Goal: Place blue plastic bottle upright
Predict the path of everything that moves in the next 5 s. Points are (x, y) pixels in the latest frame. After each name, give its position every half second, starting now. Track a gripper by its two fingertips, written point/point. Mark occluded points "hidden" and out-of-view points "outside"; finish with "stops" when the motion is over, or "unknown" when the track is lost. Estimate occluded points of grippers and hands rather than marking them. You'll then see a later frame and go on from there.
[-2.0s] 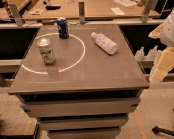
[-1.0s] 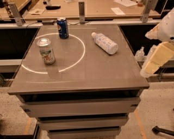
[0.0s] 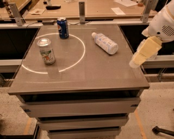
robot gripper: (133, 65)/(142, 33) (125, 59)/(141, 38) (124, 56)/(140, 40) (121, 51)/(137, 39) (115, 43)/(131, 32) (109, 38)/(124, 28) (102, 36)/(117, 28) (95, 38)/(114, 29) (92, 42)/(114, 31) (94, 44)/(115, 35) (96, 45)/(116, 36)

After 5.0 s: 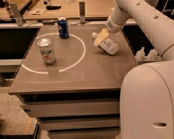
clear plastic bottle with blue label: (105, 44) (105, 44) (105, 44) (107, 43) (108, 42) (111, 37) (112, 31) (111, 26) (108, 22) (105, 21) (103, 23)
robot gripper: (96, 45)/(116, 36) (94, 46)/(114, 36) (94, 48)/(112, 39) (99, 46)/(110, 39) (102, 44)/(110, 37) (104, 40)/(112, 33) (106, 34)/(111, 26) (106, 29)/(110, 22) (103, 27)/(108, 19) (101, 26)/(105, 18) (99, 29)/(104, 21)

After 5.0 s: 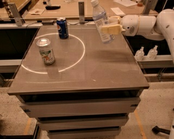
clear plastic bottle with blue label: (103, 23) (101, 27) (99, 32) (99, 34) (101, 36) (102, 38) (103, 41) (104, 42) (105, 44) (105, 43) (106, 43)
robot gripper: (99, 29)/(104, 21) (97, 34)/(102, 25) (96, 39)/(100, 30) (96, 42)/(100, 32) (98, 44)/(102, 34) (99, 46)/(103, 36) (100, 48)/(104, 39) (102, 52)/(106, 38) (107, 59)/(110, 35) (110, 58)/(112, 34) (112, 57)/(115, 34)

